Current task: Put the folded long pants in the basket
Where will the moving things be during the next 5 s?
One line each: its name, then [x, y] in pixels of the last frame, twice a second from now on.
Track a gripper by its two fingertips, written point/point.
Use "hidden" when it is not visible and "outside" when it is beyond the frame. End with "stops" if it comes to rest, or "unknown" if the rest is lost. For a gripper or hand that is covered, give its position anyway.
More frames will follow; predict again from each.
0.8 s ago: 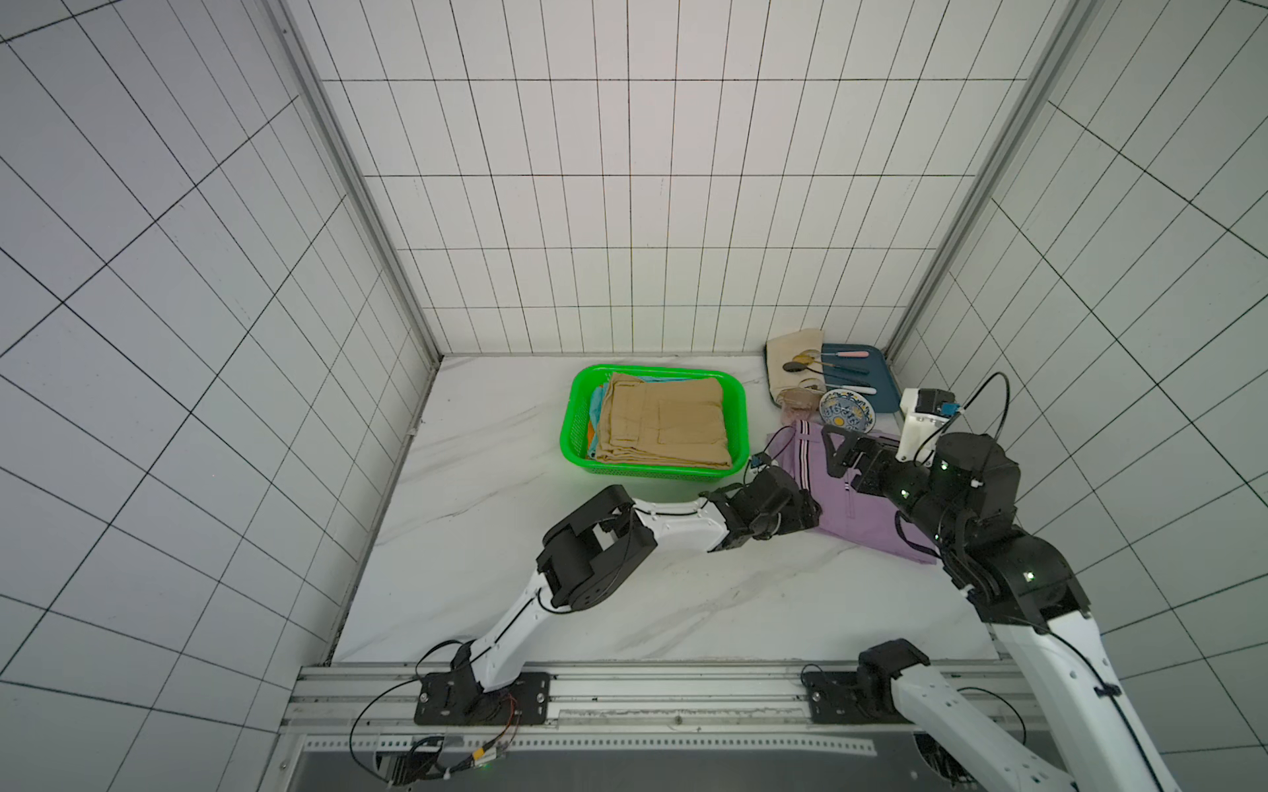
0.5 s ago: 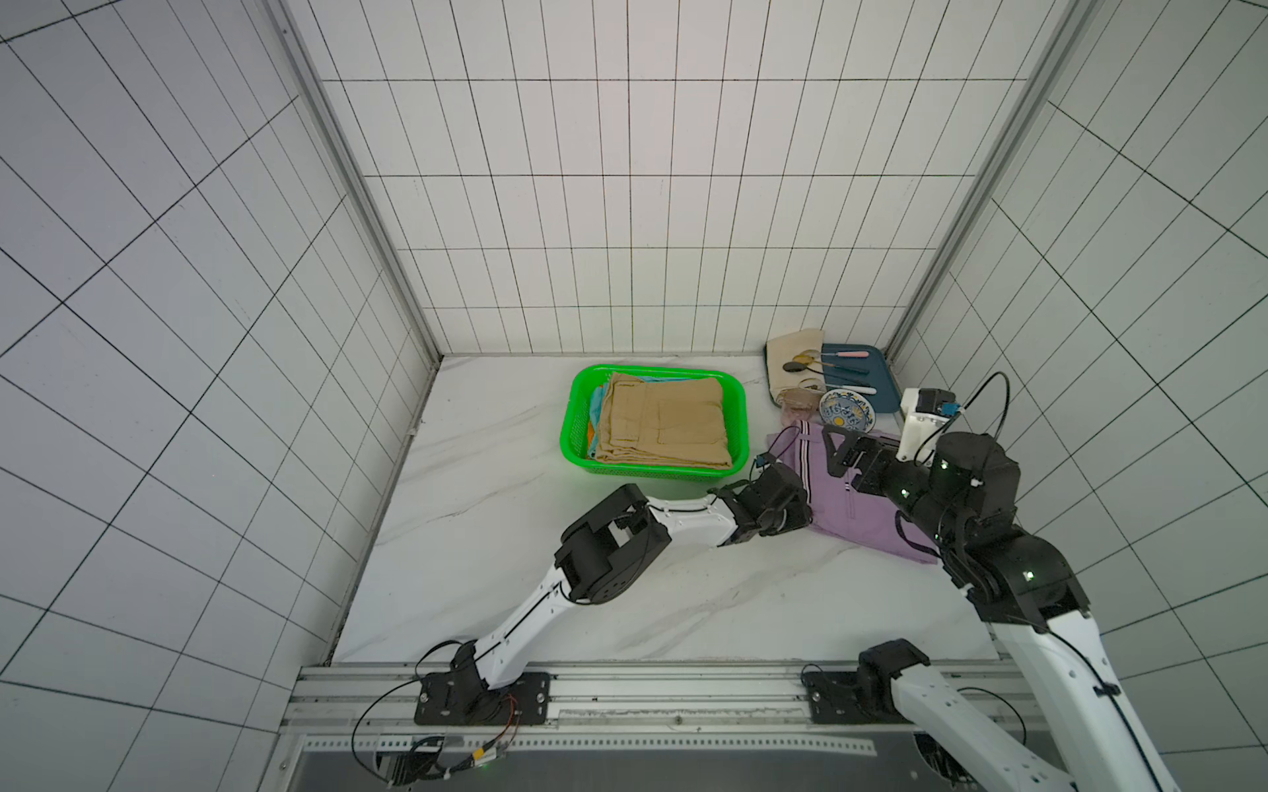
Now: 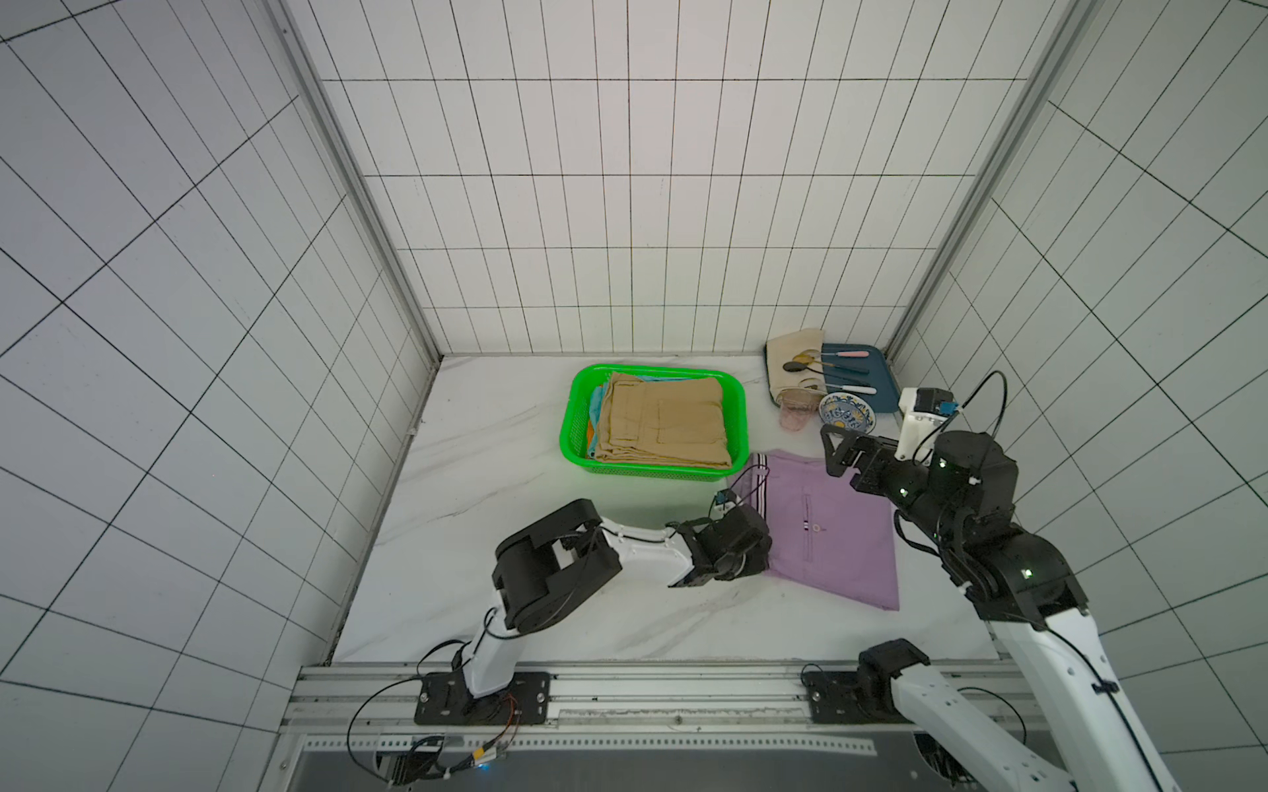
folded purple pants: [820, 525] [726, 551] [663, 553] [652, 552] [652, 552] [655, 551] [657, 555] [657, 535] [666, 463] [671, 418] [669, 415]
robot's left gripper: [759, 557]/[762, 556] [661, 585]/[664, 584] [601, 585]/[604, 583] [578, 586]/[611, 570] [543, 577]/[585, 551] [577, 544]/[611, 528] [602, 532]/[606, 530] [581, 523]/[586, 520] [609, 425]/[614, 423] [613, 384]/[617, 381] [618, 397]/[622, 395]
robot's right gripper: [823, 428]/[876, 440] [793, 481]/[833, 500] [741, 529]/[771, 553] [703, 529]/[729, 547] [710, 539]/[712, 540] [710, 539]/[712, 541] [711, 539]/[713, 540] [708, 510]/[711, 510] [733, 427]/[736, 427] [729, 387]/[732, 388] [721, 411]/[723, 412]

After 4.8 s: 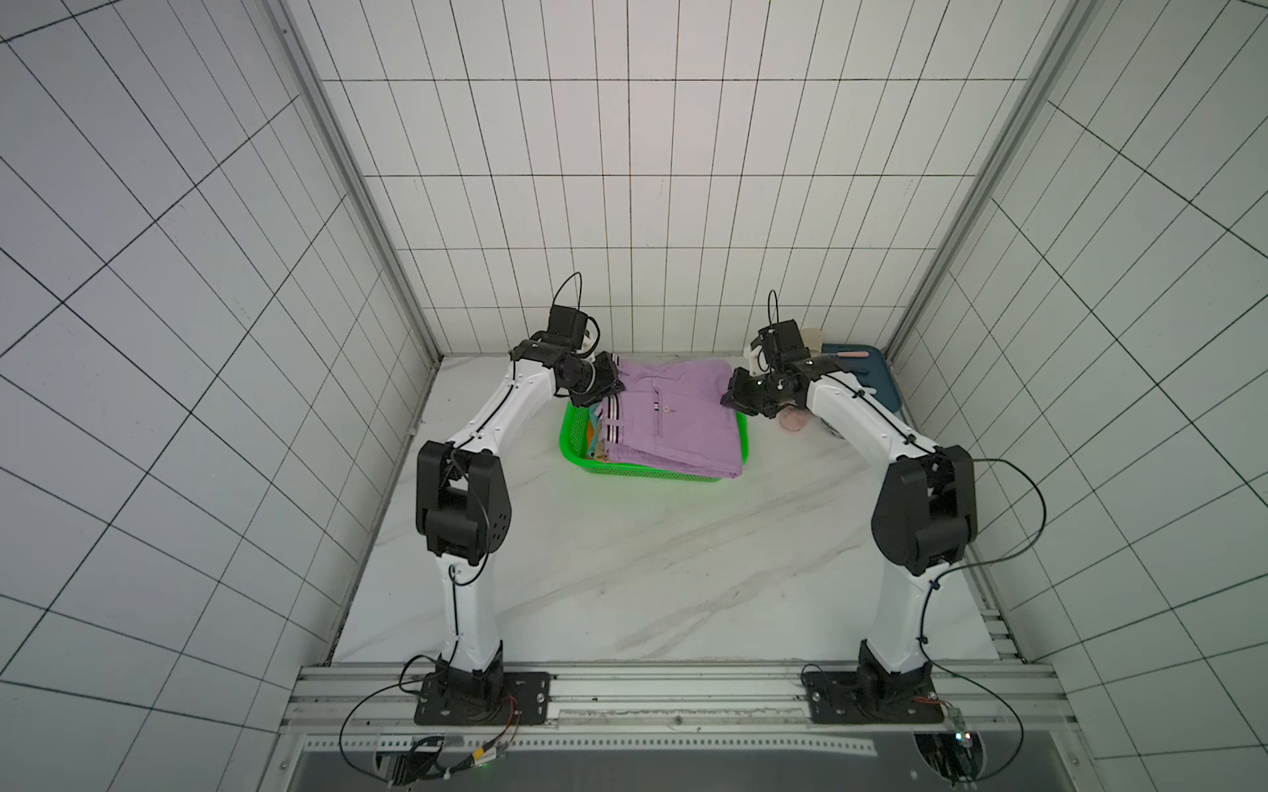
robot's left gripper: [619, 389]/[623, 387] [618, 399]/[621, 397] [611, 409]/[626, 402] [632, 403]/[633, 403] [623, 440]/[624, 440] [619, 394]/[620, 393] [619, 390]/[620, 389] [587, 391]/[597, 384] [474, 471]/[519, 445] [453, 492]/[498, 470] [462, 456]/[508, 440]
robot's right gripper: [725, 400]/[727, 401] [720, 409]/[723, 410] [719, 409]/[725, 412] [732, 378]/[751, 383] [684, 452]/[696, 455] [693, 396]/[714, 401] [704, 392]/[723, 396] [722, 367]/[747, 371] [800, 457]/[856, 463] [829, 459]/[884, 470] [848, 461]/[900, 475]

